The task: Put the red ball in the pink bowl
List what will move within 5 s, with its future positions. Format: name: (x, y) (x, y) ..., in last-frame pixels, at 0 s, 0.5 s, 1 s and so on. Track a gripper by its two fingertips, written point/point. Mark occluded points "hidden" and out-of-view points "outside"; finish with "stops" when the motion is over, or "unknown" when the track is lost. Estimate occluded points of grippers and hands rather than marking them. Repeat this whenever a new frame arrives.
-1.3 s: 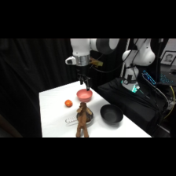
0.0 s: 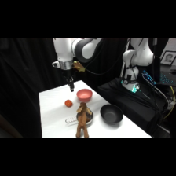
red ball: (69, 103) (69, 103) (69, 103) (69, 103) (69, 104) (69, 104) (69, 103) (69, 102) (68, 101) (69, 95) (72, 91)
black robot gripper: (72, 91)/(69, 85) (67, 94)/(65, 88) (65, 97)/(64, 91) (66, 100)/(65, 94) (66, 103)/(66, 97) (67, 105)/(68, 100) (67, 104)/(68, 99) (67, 103)/(68, 99) (68, 102)/(68, 98) (68, 96)/(68, 93) (71, 93)/(72, 89)

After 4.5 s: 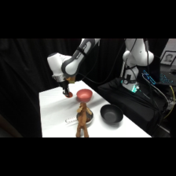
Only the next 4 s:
red ball: (69, 95) (73, 91) (77, 88) (81, 88) (82, 88) (84, 89) (84, 93) (85, 95) (86, 96)
black robot gripper: (68, 96)/(68, 93) (72, 92)/(72, 89) (76, 90)/(76, 86) (80, 89)/(80, 86) (81, 89)/(82, 86) (83, 90)/(83, 87) (83, 93)/(84, 89) (83, 94)/(84, 90) (82, 93)/(83, 88)

